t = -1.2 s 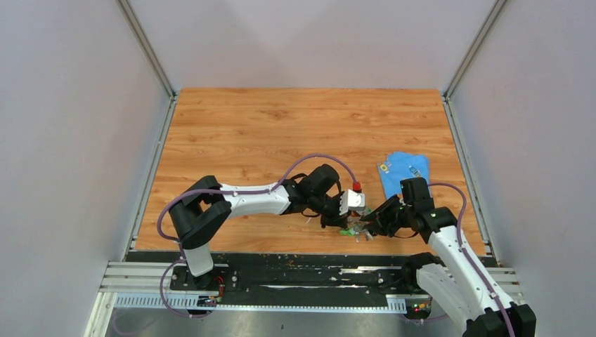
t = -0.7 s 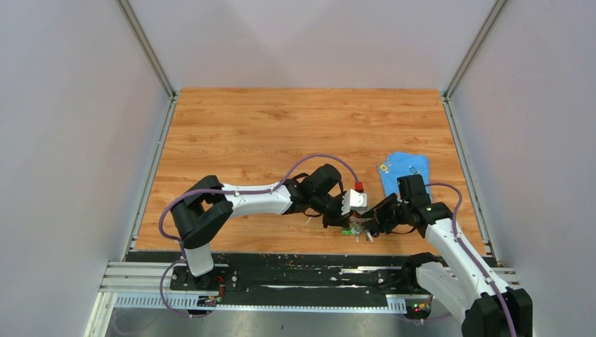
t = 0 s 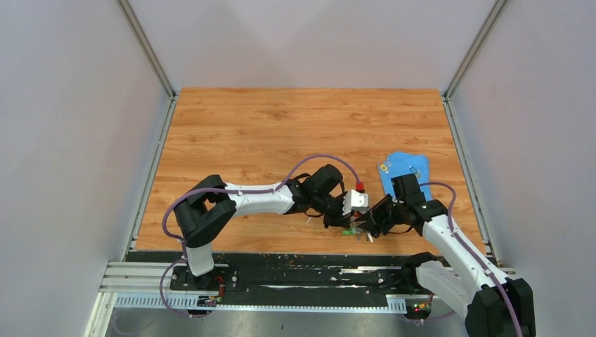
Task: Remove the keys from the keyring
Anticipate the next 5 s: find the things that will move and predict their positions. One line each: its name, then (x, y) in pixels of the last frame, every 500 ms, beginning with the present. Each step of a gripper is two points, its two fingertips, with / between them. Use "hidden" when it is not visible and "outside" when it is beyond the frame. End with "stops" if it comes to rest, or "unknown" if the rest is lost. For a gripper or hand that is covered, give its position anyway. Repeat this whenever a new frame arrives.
keyring with keys and colored tags: (360, 229) (360, 229) (361, 229) (358, 225) (350, 217) (346, 216) (346, 216) (346, 216) (344, 219) stops
key with green tag: (347, 233) (347, 232) (348, 231) (347, 224) (341, 213) (337, 212) (334, 211) (331, 211) (327, 216) (324, 219) (322, 218)
robot's left gripper: (350, 228)/(350, 228) (350, 228)/(350, 228) (349, 227)/(349, 227) (347, 214)/(347, 214) (340, 205)/(340, 205) (336, 204)/(336, 204) (331, 201)/(331, 201) (334, 205)/(334, 205) (331, 207)/(331, 207) (327, 214)/(327, 214) (324, 210)/(324, 210)
robot's right gripper: (355, 221)/(358, 225) (353, 223)/(355, 226) (353, 223)/(353, 223) (348, 208)/(348, 208) (342, 200)/(342, 200) (338, 205)/(338, 205) (340, 208)/(340, 208) (345, 190)/(355, 190) (339, 192)/(346, 186) (328, 203)/(333, 196) (327, 207)/(331, 201)

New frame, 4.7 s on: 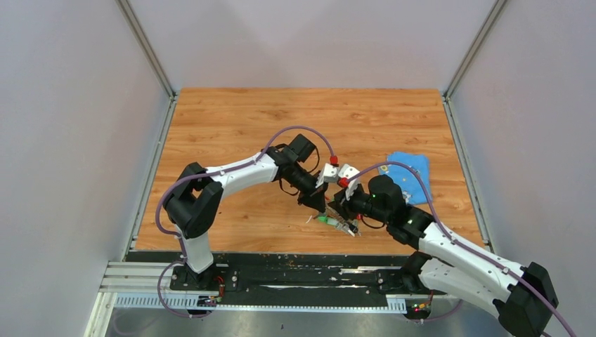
keyring with keys and colored tags: (343, 222) (342, 222) (342, 222) (338, 218) (337, 220) (335, 221) (335, 221) (335, 221) (335, 218) (336, 212) (337, 202)
key with green tag: (323, 219) (321, 217) (320, 217) (319, 217) (319, 215) (319, 215) (319, 215) (321, 216) (324, 216) (319, 207) (301, 188)
robot's left gripper: (325, 211)/(325, 211) (323, 210)/(323, 210) (323, 209)/(323, 209) (323, 209)/(323, 209) (323, 209)/(323, 209) (323, 209)/(323, 209) (324, 210)/(324, 210) (324, 209)/(324, 209) (328, 208)/(328, 208) (314, 196)/(314, 196) (272, 161)/(295, 169)
robot's right gripper: (328, 203)/(332, 196) (325, 207)/(329, 201) (325, 207)/(329, 201) (331, 209)/(335, 203) (326, 212)/(330, 204) (325, 212)/(328, 207) (325, 209)/(327, 206) (327, 206)/(327, 206) (331, 205)/(331, 205) (340, 191)/(340, 191) (336, 163)/(350, 160)

